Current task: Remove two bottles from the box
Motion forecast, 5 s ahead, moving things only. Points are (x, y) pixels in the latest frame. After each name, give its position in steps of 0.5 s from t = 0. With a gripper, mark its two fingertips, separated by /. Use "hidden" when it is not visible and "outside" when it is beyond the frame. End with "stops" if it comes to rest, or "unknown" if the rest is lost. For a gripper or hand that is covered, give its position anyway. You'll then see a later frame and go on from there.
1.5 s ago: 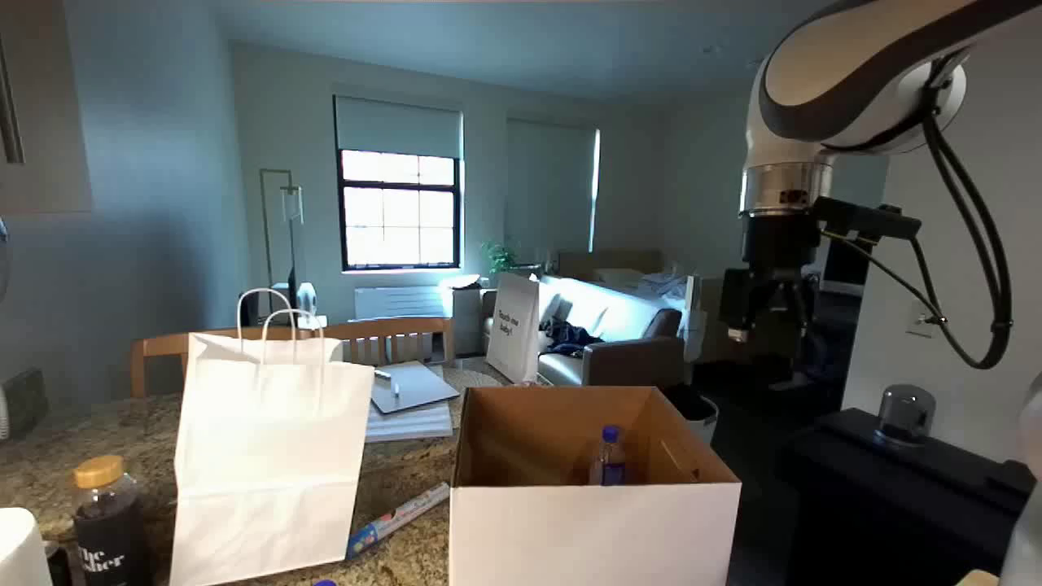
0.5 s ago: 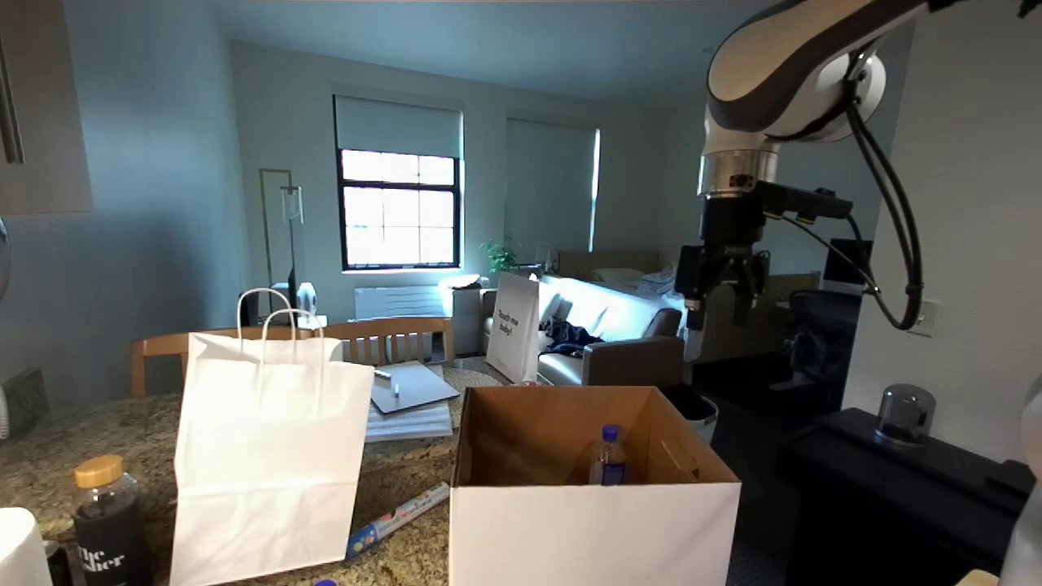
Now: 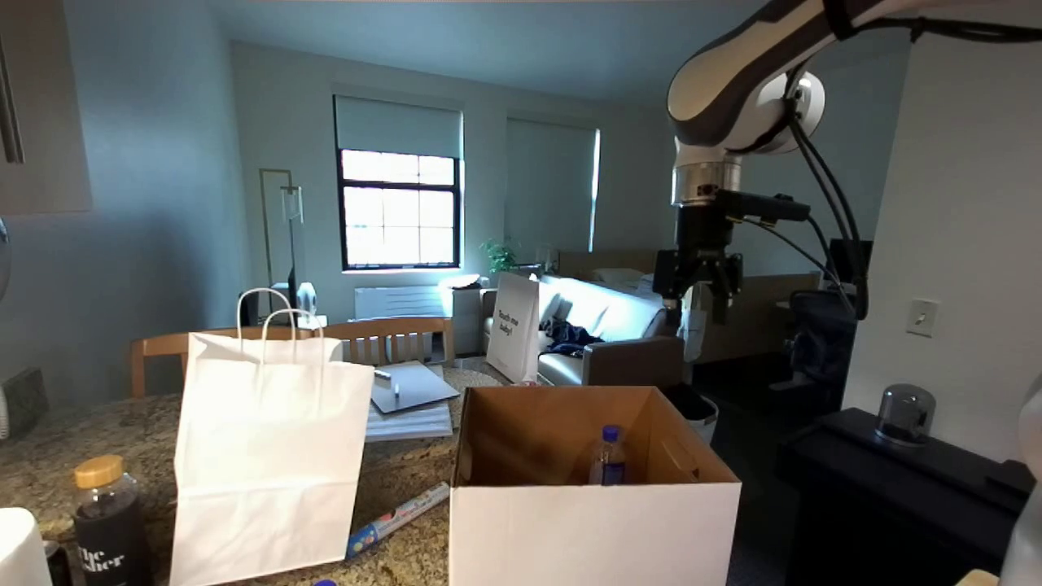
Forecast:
gripper: (719, 324)/(676, 327) (686, 350)/(642, 352) (656, 357)/(610, 356) (648, 385)/(603, 388) (633, 400)/(591, 403) (623, 403)/(580, 402) (618, 416)/(577, 415) (617, 424)/(576, 423) (618, 427)/(577, 426) (613, 436)/(580, 435) (603, 439)/(590, 439)

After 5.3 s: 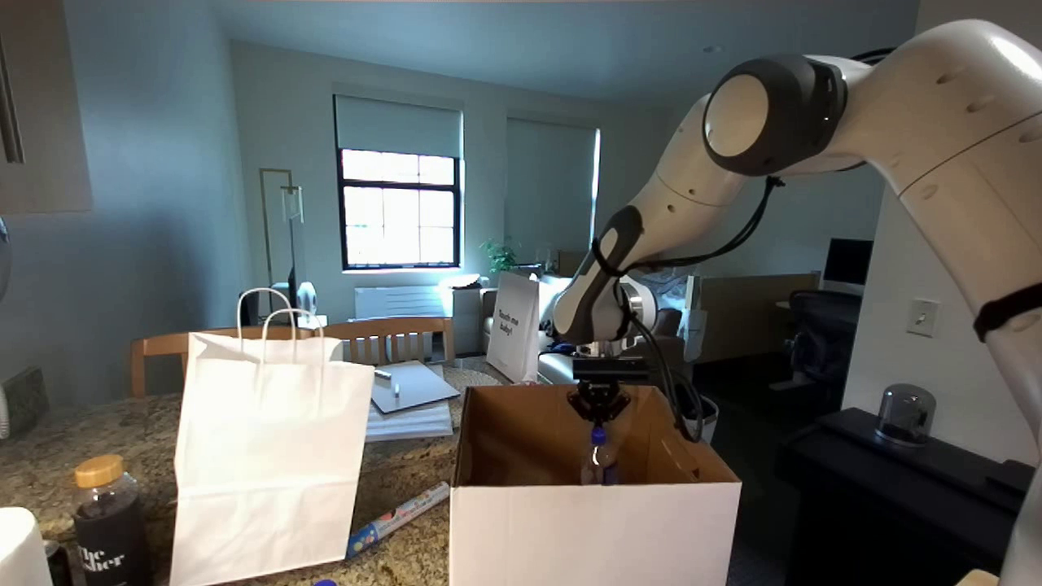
clear water bottle with blue cap: (599, 479) (601, 479) (602, 478) (601, 470) (596, 427) (599, 344) (535, 296) (460, 340) (389, 407) (352, 532) (350, 584)
gripper: (599, 438)/(597, 438) (612, 438)/(592, 439) (616, 437)/(590, 438) (611, 438)/(596, 438) (606, 397)/(591, 397) (611, 311)/(595, 311) (553, 245)/(533, 246) (469, 254)/(446, 258) (390, 328)/(362, 338) (354, 444)/(324, 458) (343, 573)/outside

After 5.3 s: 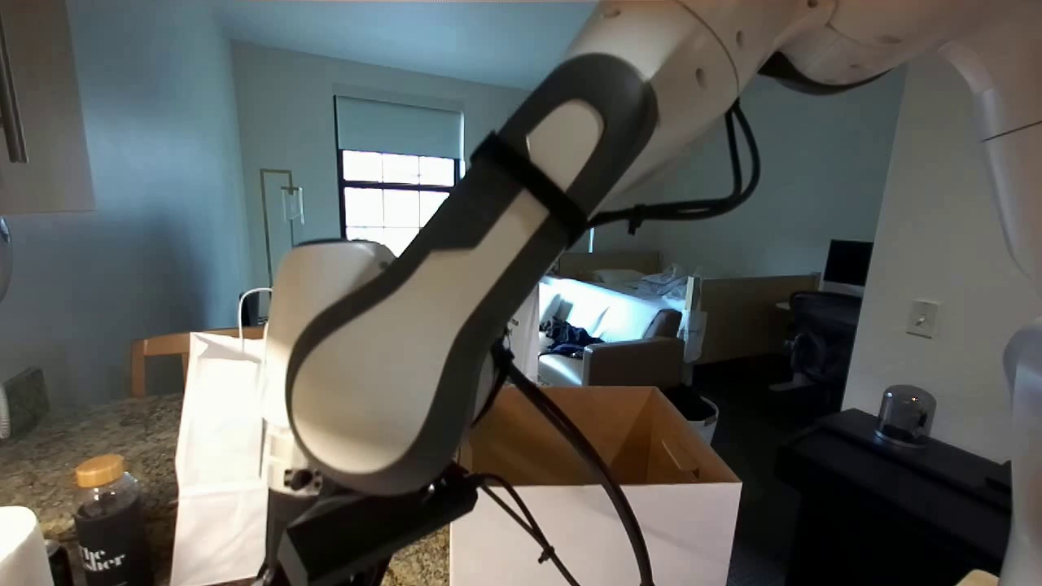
gripper: outside outside outside (364, 492)/(267, 530) (509, 358)/(437, 377) (603, 310)/(549, 310) (651, 346)/(602, 328) (621, 360)/(568, 343) (618, 394)/(560, 384) (626, 412)/(569, 405) (629, 416)/(572, 410)

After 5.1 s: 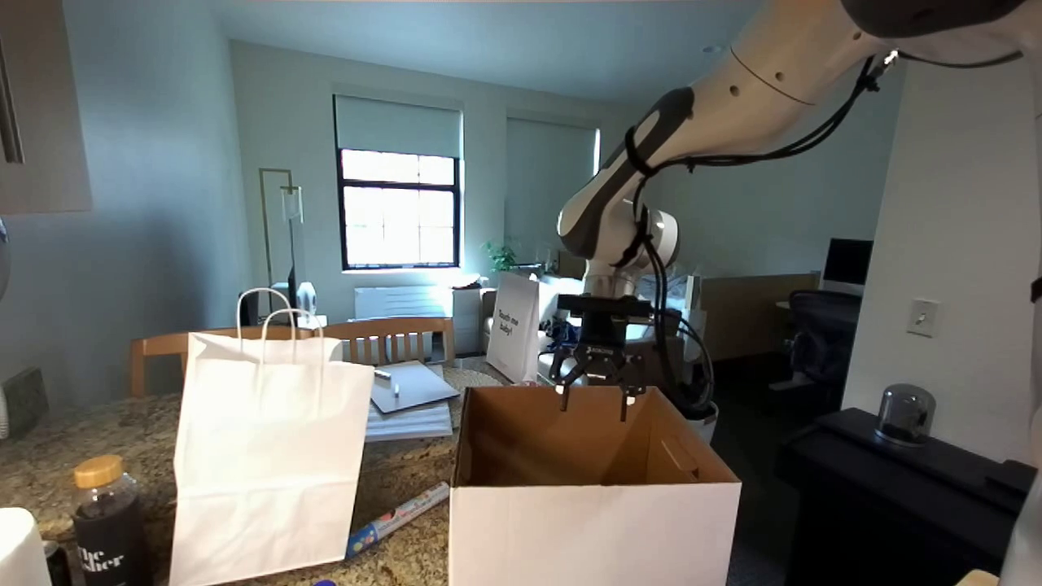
gripper: (622, 421)/(567, 413) (600, 440)/(553, 422) (604, 441)/(553, 431) (603, 442)/(550, 443) (605, 444)/(552, 448) (595, 447)/(543, 452) (577, 450)/(523, 456) (562, 455)/(508, 461) (551, 460)/(495, 464) (535, 465)/(480, 469) (524, 471)/(468, 475)

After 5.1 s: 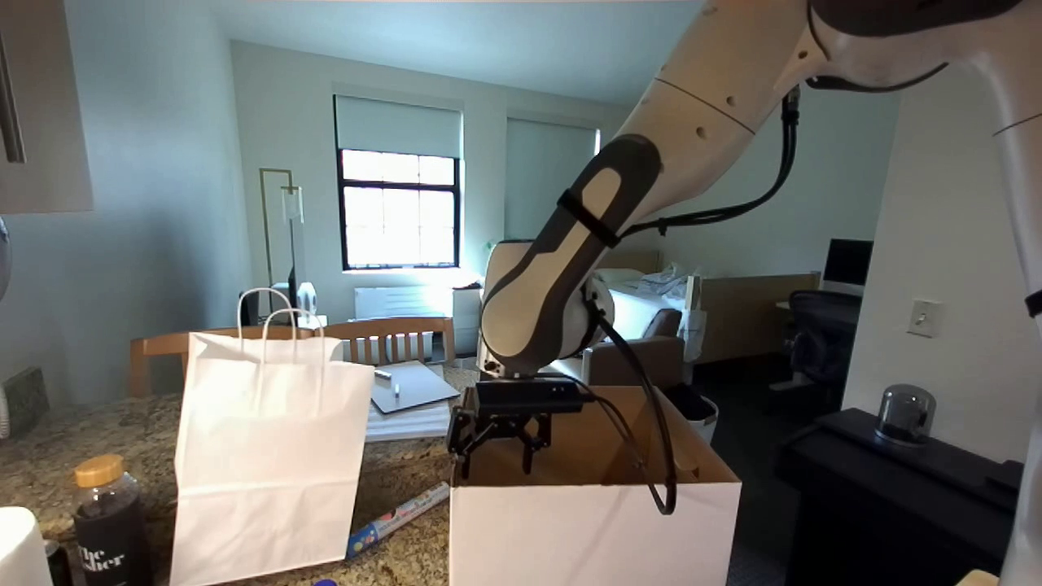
gripper: (524, 471)/(468, 476) (523, 471)/(467, 476) (528, 473)/(473, 479) (541, 480)/(485, 485) (562, 486)/(506, 488) (566, 495)/(508, 499) (568, 500)/(510, 503) (568, 503)/(509, 504) (567, 503)/(508, 505) (563, 505)/(504, 508) (556, 505)/(498, 508)

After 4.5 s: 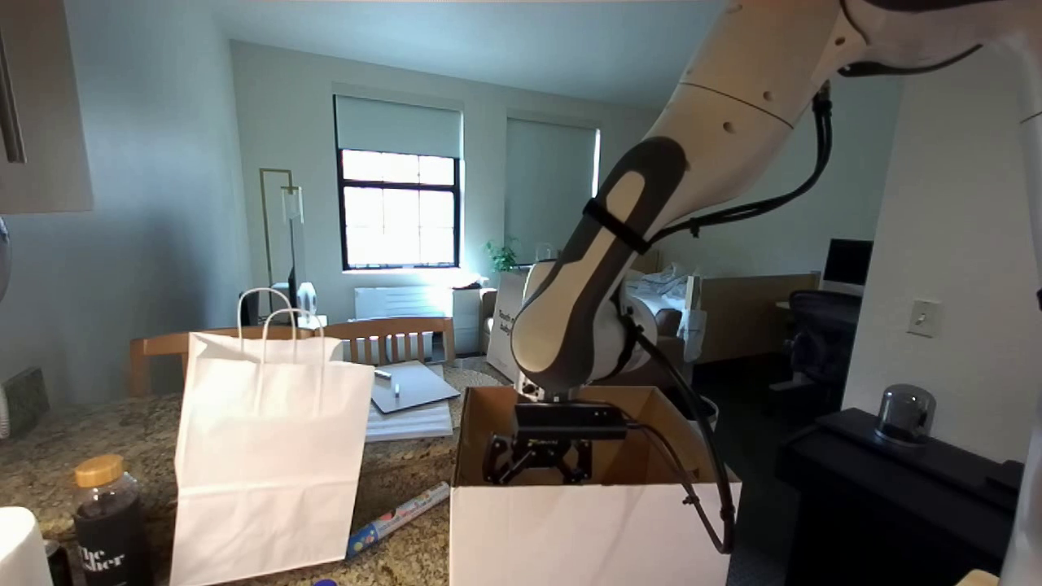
gripper: (563, 505)/(504, 508) (556, 505)/(497, 508) (554, 511)/(496, 514) (556, 517)/(498, 521) (547, 525)/(505, 528) (548, 523)/(504, 526) (555, 519)/(498, 523) (556, 519)/(498, 523) (555, 515)/(497, 519) (552, 506)/(494, 509) (538, 511)/(505, 513)

